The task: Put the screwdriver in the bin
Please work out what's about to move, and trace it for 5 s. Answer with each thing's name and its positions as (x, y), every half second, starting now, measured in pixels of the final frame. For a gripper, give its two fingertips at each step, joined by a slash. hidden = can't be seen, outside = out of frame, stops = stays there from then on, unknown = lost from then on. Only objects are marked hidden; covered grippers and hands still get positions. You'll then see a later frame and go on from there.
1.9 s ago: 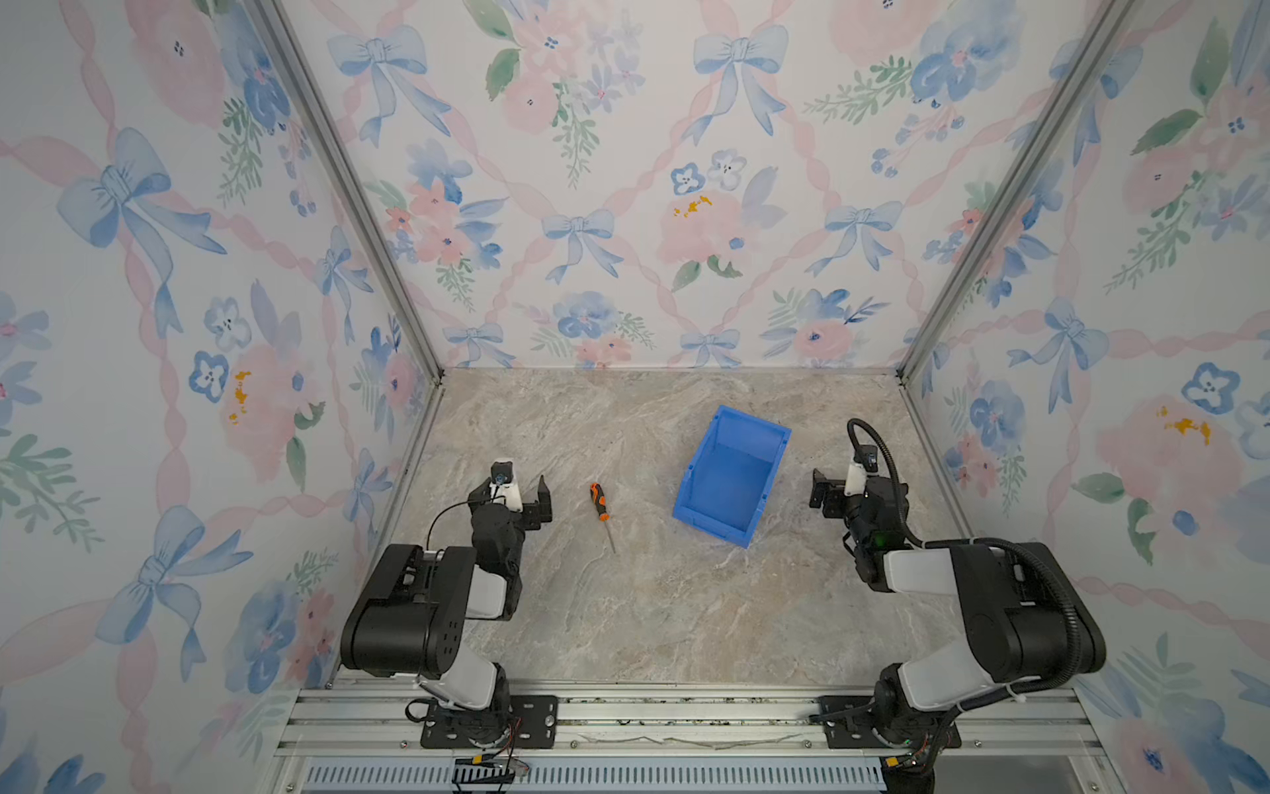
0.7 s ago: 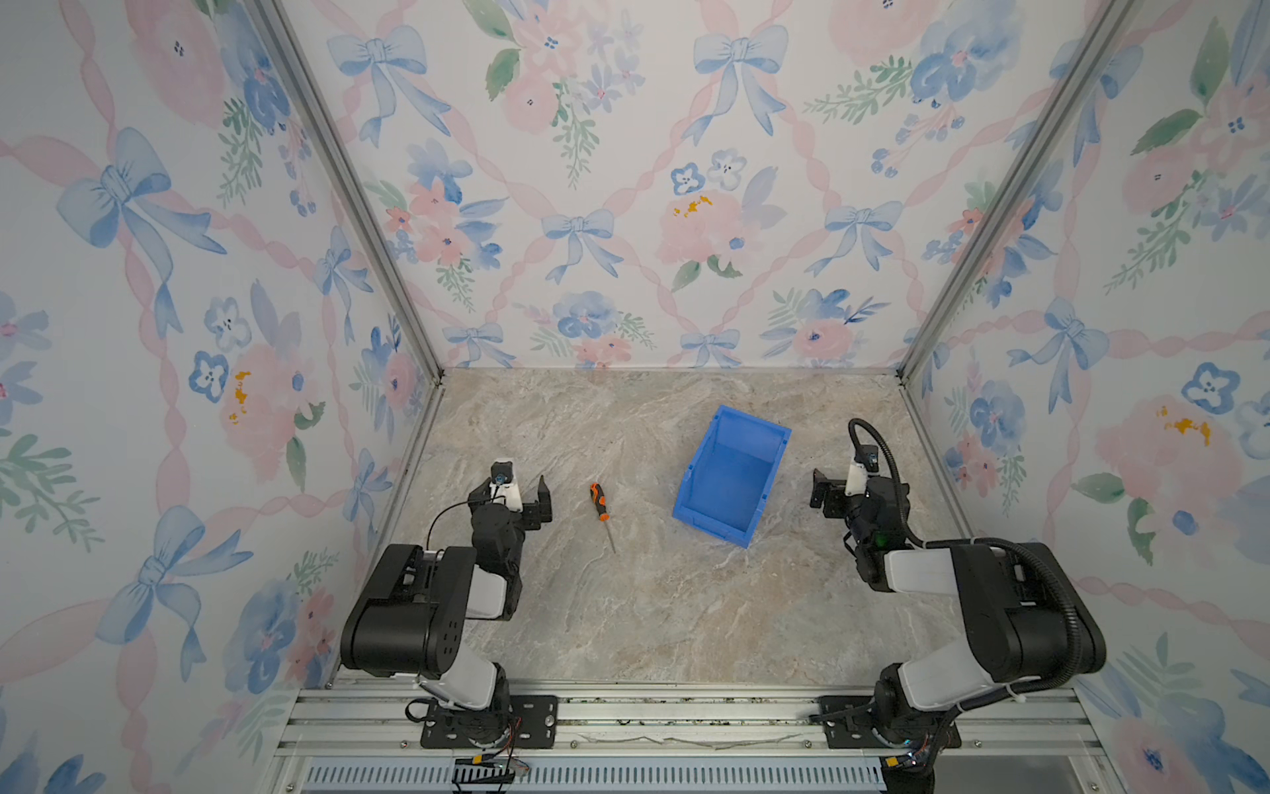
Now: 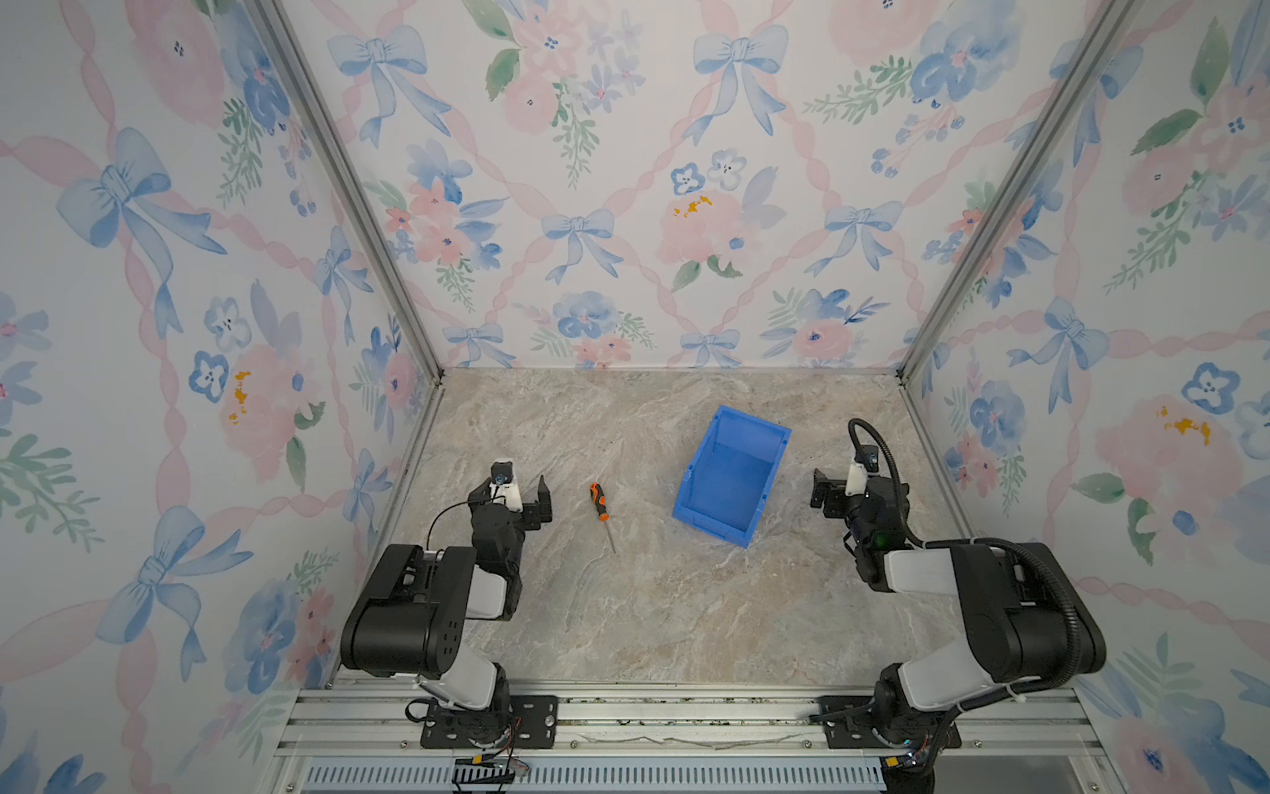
robot's left gripper: (494, 480)/(543, 479) (487, 481)/(537, 477) (480, 475)/(531, 470) (501, 461)/(551, 452) (554, 470)/(600, 460) (571, 501)/(618, 488) (576, 517)/(614, 507) (583, 510)/(613, 503) (592, 507)/(604, 503) (602, 504)/(610, 503) (670, 482)/(679, 483)
robot's right gripper: (816, 471)/(864, 473) (815, 471)/(863, 472) (802, 467)/(855, 463) (797, 469)/(853, 465) (784, 489)/(837, 481) (770, 505)/(818, 491) (767, 516)/(814, 498) (769, 517)/(817, 500) (773, 515)/(821, 497) (776, 518)/(824, 502) (793, 508)/(841, 501)

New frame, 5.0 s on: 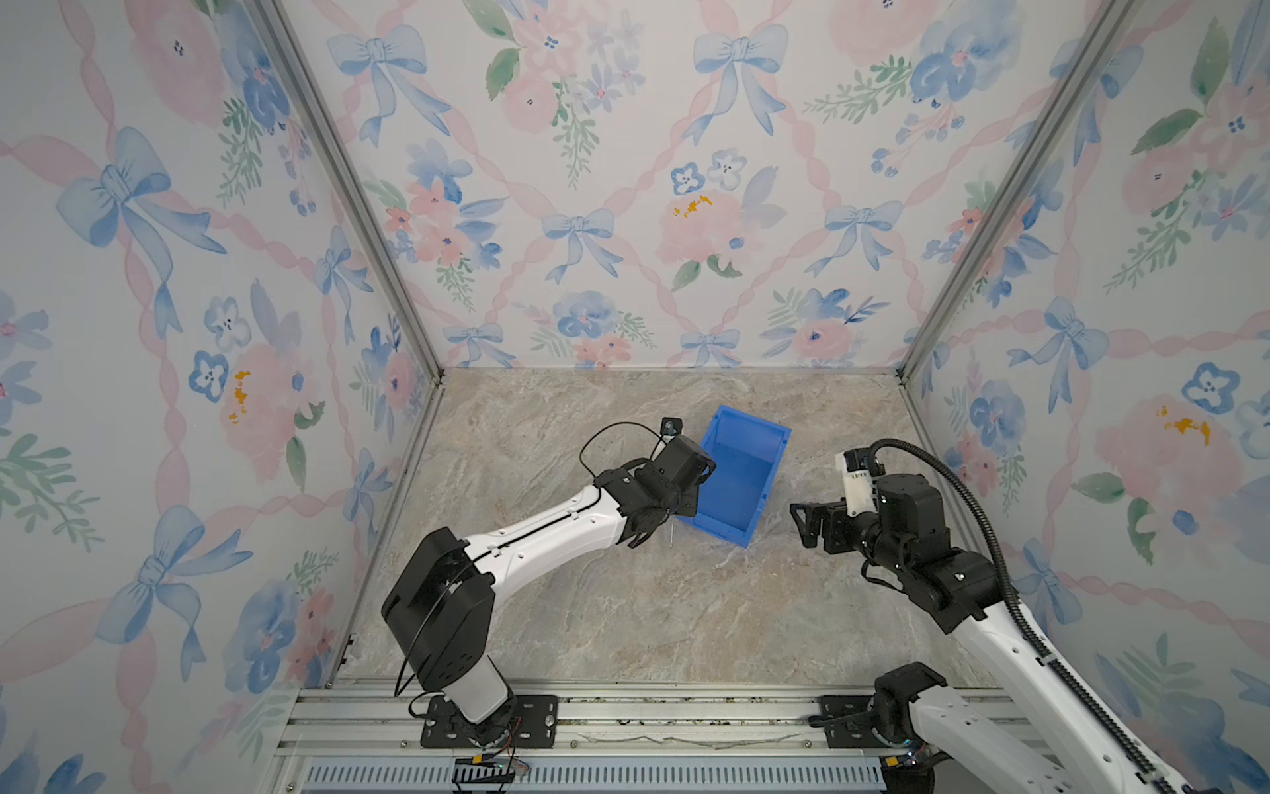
orange-handled screwdriver: hidden (720, 478) (726, 476) hidden hidden hidden (744, 486) (751, 488) stops
robot's left gripper: (670, 482)/(679, 483) (723, 453)/(732, 456) (727, 451)/(735, 453) (729, 462)/(737, 465) (728, 468)/(736, 471) (724, 466)/(738, 471) (719, 440)/(748, 449) (653, 438)/(703, 451) (489, 486)/(542, 477) (472, 529)/(525, 525) (479, 522)/(531, 518)
robot's right gripper: (793, 508)/(841, 501) (794, 511)/(842, 506) (802, 512)/(851, 509) (802, 513)/(851, 510) (804, 512)/(853, 510) (805, 513)/(854, 511) (811, 513)/(862, 511) (842, 506)/(900, 510) (862, 535)/(920, 548) (839, 539)/(894, 541) (830, 539)/(884, 538)

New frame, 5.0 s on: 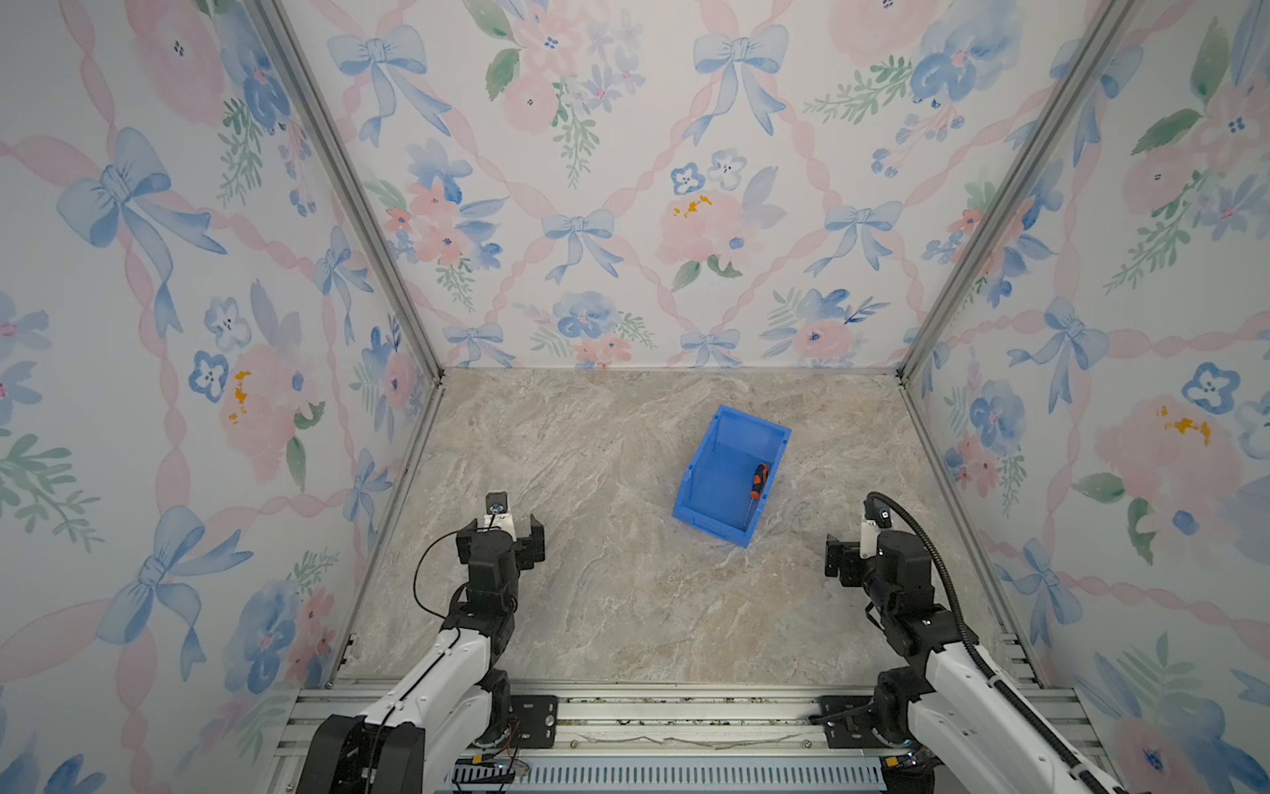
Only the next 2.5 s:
robot's left gripper: (479, 522)/(531, 518) (484, 503)/(534, 499) (490, 483)/(539, 480) stops
robot's right gripper: (829, 538)/(883, 537) (822, 510)/(873, 509) (819, 488)/(866, 487) (811, 476)/(857, 475) stops

